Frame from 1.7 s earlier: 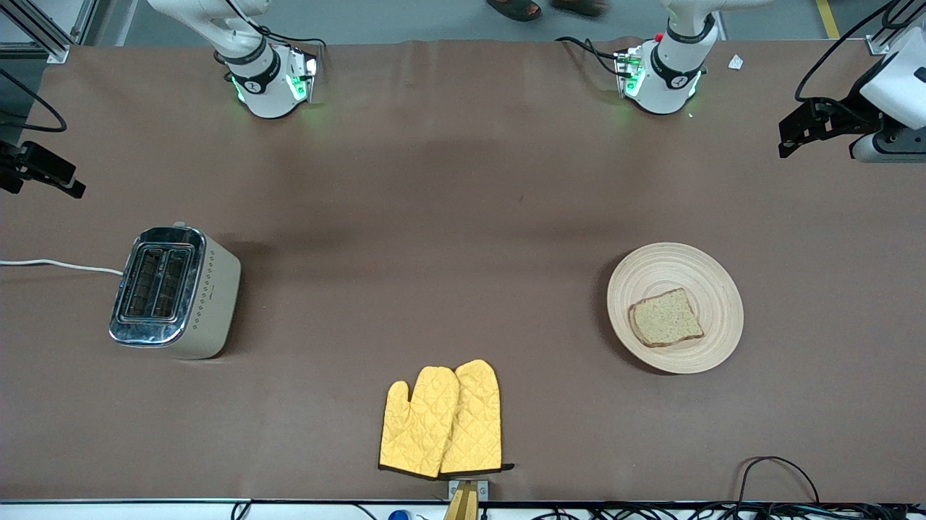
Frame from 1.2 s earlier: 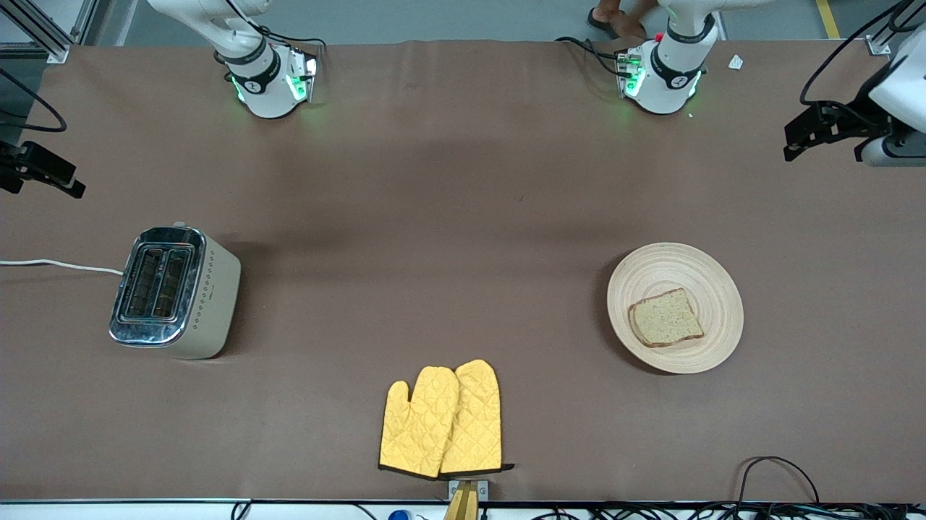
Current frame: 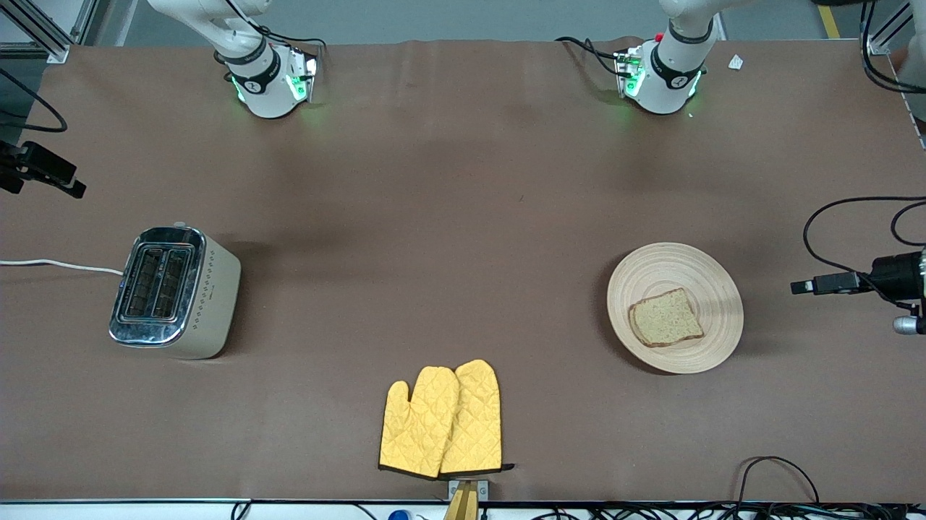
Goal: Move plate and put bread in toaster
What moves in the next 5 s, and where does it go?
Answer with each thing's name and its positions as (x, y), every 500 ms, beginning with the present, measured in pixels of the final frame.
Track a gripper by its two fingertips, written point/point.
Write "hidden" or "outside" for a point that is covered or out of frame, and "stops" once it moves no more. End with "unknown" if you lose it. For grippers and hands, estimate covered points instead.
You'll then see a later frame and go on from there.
round wooden plate: (676, 308) (676, 308) (676, 308) (676, 308) (675, 308) (668, 308) (616, 295) (540, 272) (478, 274) (460, 273) (449, 271)
slice of bread: (666, 318) (666, 318) (666, 318) (666, 318) (665, 318) (656, 317) (603, 304) (525, 282) (463, 283) (447, 281) (436, 279)
robot's left gripper: (793, 289)/(813, 290) (764, 301)/(773, 305) (737, 308)/(741, 312) (729, 308)/(731, 311) (725, 309)/(725, 310) (720, 313)/(721, 314) (668, 309)/(668, 310) (591, 295)/(592, 297) (525, 293)/(526, 295) (492, 287)/(493, 288) (492, 284)/(497, 288)
robot's right gripper: (23, 188)/(81, 193) (23, 188)/(81, 193) (23, 188)/(81, 193) (23, 188)/(81, 193) (23, 188)/(81, 193) (23, 188)/(81, 193) (23, 188)/(81, 193) (23, 188)/(81, 193) (21, 189)/(79, 194) (106, 214)/(161, 210) (206, 250)/(254, 251)

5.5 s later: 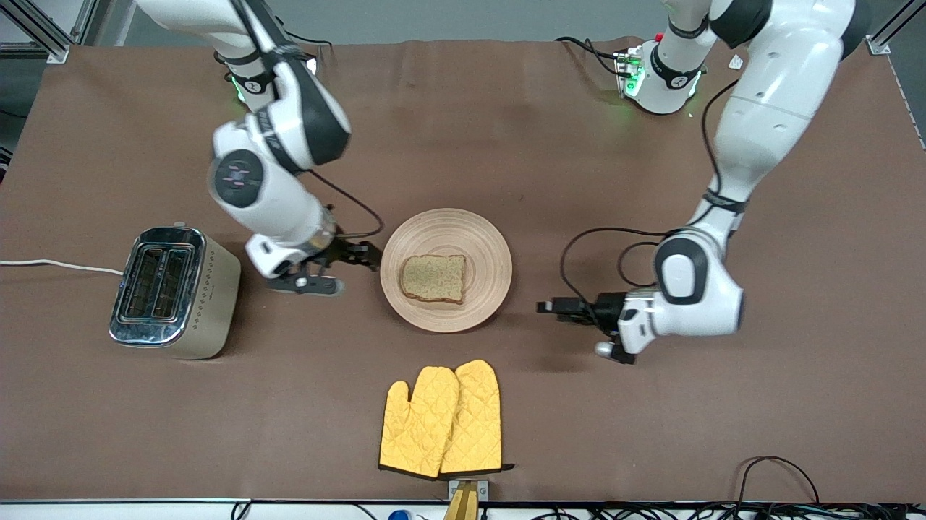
slice of bread: (433, 279) (433, 279) (433, 279) (433, 279) (430, 279) (398, 281) (336, 277) hidden hidden hidden hidden
robot's left gripper: (539, 308)/(558, 316) (620, 321)/(648, 328) (654, 304)/(694, 308) (705, 255)/(757, 261) (746, 224)/(807, 229) (772, 184)/(836, 186) (774, 167)/(838, 166) stops
robot's right gripper: (332, 263)/(374, 266) (384, 269)/(413, 270) (387, 277)/(414, 277) (396, 277)/(418, 278) (403, 277)/(408, 278) (376, 274)/(380, 274) (298, 258)/(303, 258) (197, 251)/(202, 251) (128, 256)/(133, 256) (104, 271)/(110, 271) (106, 269)/(111, 269)

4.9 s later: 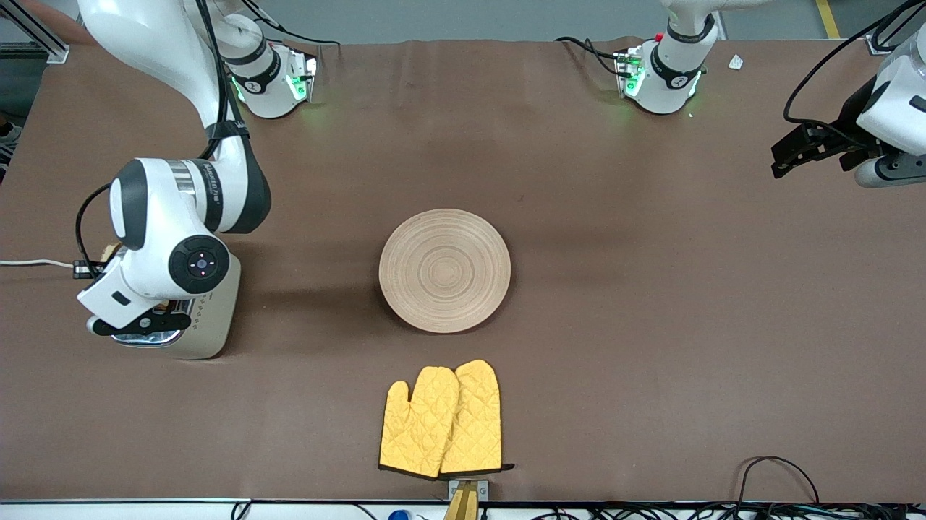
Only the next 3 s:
robot's right gripper: (104, 270)/(109, 270) (112, 268)/(117, 269) (122, 276)/(131, 277) (116, 269)/(166, 279) (92, 249)/(151, 255) (53, 205)/(114, 209) (15, 194)/(74, 201)

